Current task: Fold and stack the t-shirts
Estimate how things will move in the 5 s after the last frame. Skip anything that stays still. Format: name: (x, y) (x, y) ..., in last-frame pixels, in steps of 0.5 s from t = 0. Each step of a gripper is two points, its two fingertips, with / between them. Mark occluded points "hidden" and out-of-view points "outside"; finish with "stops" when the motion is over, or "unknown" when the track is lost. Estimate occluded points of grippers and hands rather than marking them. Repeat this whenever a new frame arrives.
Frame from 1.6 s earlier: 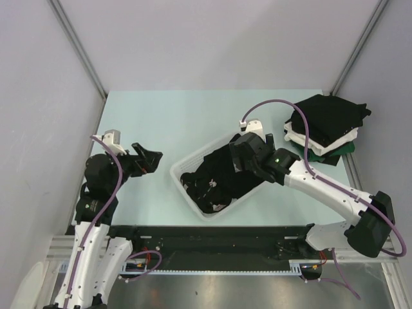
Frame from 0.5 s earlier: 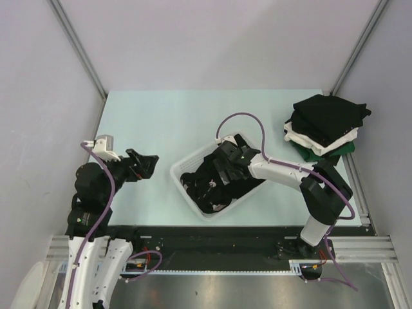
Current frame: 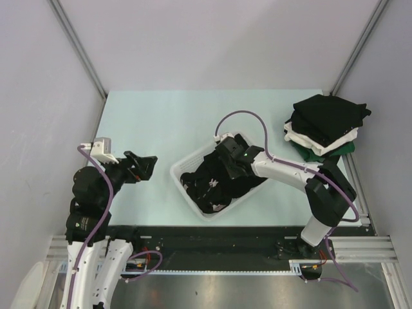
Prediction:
plain black t-shirt: (233, 169) (225, 127) (216, 86) (224, 99) (231, 113) stops
white plastic basket: (223, 174) (223, 174) (223, 174) (223, 174) (223, 174) (223, 174) (223, 174) (223, 174) (224, 171) (221, 161) (208, 146)
black t-shirt with white print: (212, 183) (212, 183) (212, 183) (212, 183) (212, 183) (212, 183) (212, 183) (212, 183) (214, 181) (215, 171) (208, 154)
robot's left gripper: (136, 158)/(155, 156) (140, 163)/(158, 160) (139, 167)/(157, 165) (139, 172)/(157, 169) (159, 171)/(173, 166) (184, 166)/(199, 161) (174, 143)/(193, 138) (170, 157)/(189, 153) (182, 160)/(199, 159) (192, 158)/(194, 158) (172, 158)/(174, 158)
robot's right gripper: (234, 172)/(234, 172) (206, 98)/(206, 98) (211, 51)/(211, 51) (219, 86)/(232, 80) (241, 89)/(260, 82) (254, 104)/(273, 98) (267, 103)/(287, 98) (270, 103)/(290, 98) (272, 103)/(292, 98) (271, 104)/(291, 100) (270, 106)/(290, 101)

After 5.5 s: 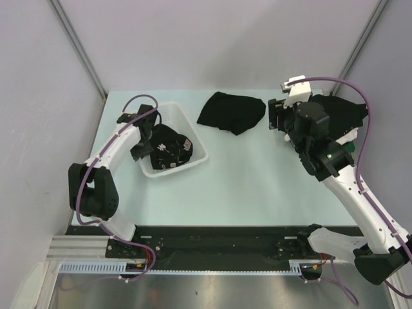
white plastic basket: (167, 140) (161, 144) (161, 144) (162, 144) (168, 142) (169, 142) (167, 142) (155, 142) (134, 142) (119, 142) (113, 141)
black t-shirt with white print: (168, 147) (160, 151) (160, 151) (162, 151) (171, 151) (173, 151) (170, 151) (157, 151) (136, 152) (123, 151) (117, 150)
robot's left gripper: (136, 160)/(138, 159) (128, 170)/(137, 168) (130, 155)/(142, 151) (162, 143)/(162, 143) (209, 147)/(209, 147) (216, 131)/(216, 131) (219, 146)/(219, 146) (202, 158)/(202, 158) (172, 154)/(172, 154) (156, 153)/(156, 153) (145, 154)/(145, 154)
robot's right gripper: (271, 109)/(291, 104) (276, 113)/(296, 109) (278, 113)/(299, 109) (275, 113)/(296, 110) (278, 116)/(298, 112) stops

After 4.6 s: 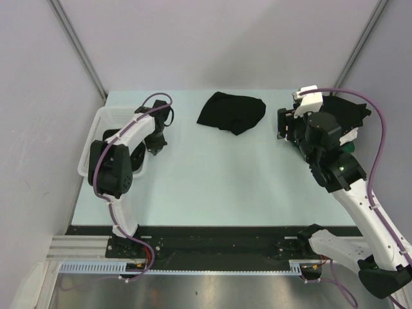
plain black t-shirt: (231, 113) (231, 113) (231, 113) (231, 113) (231, 113) (231, 113) (231, 113) (232, 113) (218, 121) (187, 140) (182, 136)
white plastic basket: (116, 142) (113, 141) (110, 141) stops
black t-shirt with white print: (120, 151) (117, 150) (113, 150) stops
robot's left gripper: (154, 154)/(154, 154) (143, 154)/(143, 154) (141, 153)/(141, 153) (169, 131)/(179, 128) (203, 114)/(212, 111) (205, 115)/(214, 112) (199, 119)/(207, 116) (204, 120)/(204, 120) (191, 129)/(191, 129) (168, 140)/(168, 140) (182, 87)/(182, 87)
robot's right gripper: (279, 118)/(300, 114) (280, 119)/(301, 115) (280, 121)/(301, 117) (278, 122)/(299, 117) (281, 130)/(302, 125) (282, 134)/(303, 130) (279, 135)/(300, 131) (275, 138)/(296, 134) (263, 138)/(282, 134) (234, 149)/(251, 145) (230, 147)/(247, 144)

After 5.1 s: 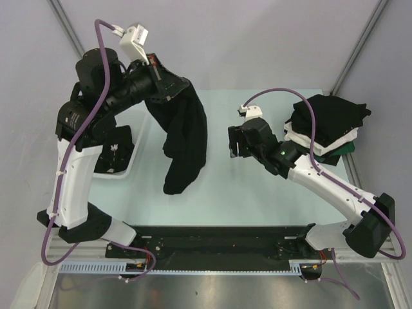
plain black t-shirt: (182, 133) (208, 153) (229, 170) (225, 173) (224, 174) (224, 174) (224, 174) (224, 174) (227, 159) (220, 143) (211, 143)
robot's left gripper: (188, 82)/(188, 82) (238, 126)/(238, 126) (216, 129)/(216, 129) (199, 132)/(203, 133) (185, 165)/(192, 166) (192, 171)/(201, 173) (191, 175)/(201, 177) (192, 174)/(198, 175) (204, 148)/(204, 148) (202, 83)/(202, 83) (179, 102)/(179, 102)
robot's right gripper: (230, 146)/(247, 142) (253, 137)/(271, 137) (270, 135)/(289, 137) (274, 140)/(293, 142) (266, 142)/(285, 143) (268, 141)/(288, 142) (275, 145)/(295, 146) (275, 146)/(296, 146) (272, 146)/(292, 146) (263, 144)/(282, 144) (258, 146)/(277, 145)

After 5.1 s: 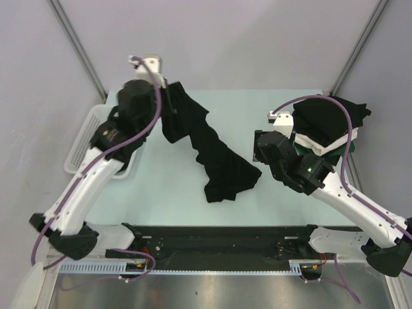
plain black t-shirt: (210, 143) (137, 138) (165, 145) (211, 168) (218, 175) (222, 179) stops
robot's left gripper: (170, 91)/(170, 91) (101, 76)/(101, 76) (196, 97)/(196, 97) (259, 142)/(259, 142) (249, 138)/(256, 142) (205, 153)/(212, 156) (184, 174)/(195, 174) (176, 186)/(187, 183) (172, 191)/(183, 188) (167, 192)/(178, 189) (166, 191)/(177, 188)
robot's right gripper: (258, 146)/(277, 146) (245, 154)/(263, 153) (243, 156)/(260, 155) (272, 145)/(290, 148) (271, 146)/(290, 149) (251, 157)/(269, 158) (252, 156)/(270, 156) (258, 156)/(277, 157) stops

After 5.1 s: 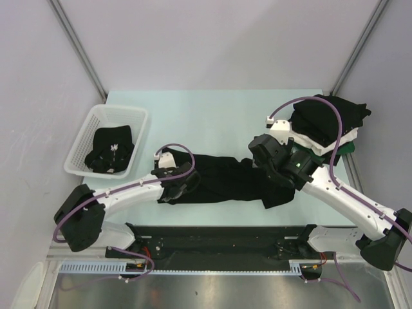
plain black t-shirt: (223, 180) (223, 180) (221, 178) (217, 174) (211, 172) (200, 169) (192, 167) (192, 167) (192, 167) (194, 167) (204, 167)
robot's left gripper: (167, 191)/(177, 188) (173, 190)/(176, 189) (178, 170)/(178, 170) (176, 133)/(176, 133) (166, 131)/(166, 131) (150, 121)/(150, 121) (147, 124)/(147, 124) (147, 126)/(147, 126) stops
robot's right gripper: (260, 155)/(279, 156) (264, 155)/(283, 156) (262, 155)/(281, 156) (260, 156)/(279, 157) (253, 162)/(271, 163) (240, 177)/(257, 177) (228, 181)/(244, 181) (218, 180)/(234, 180) (218, 184)/(229, 183) (234, 173)/(234, 173) (268, 151)/(268, 151)

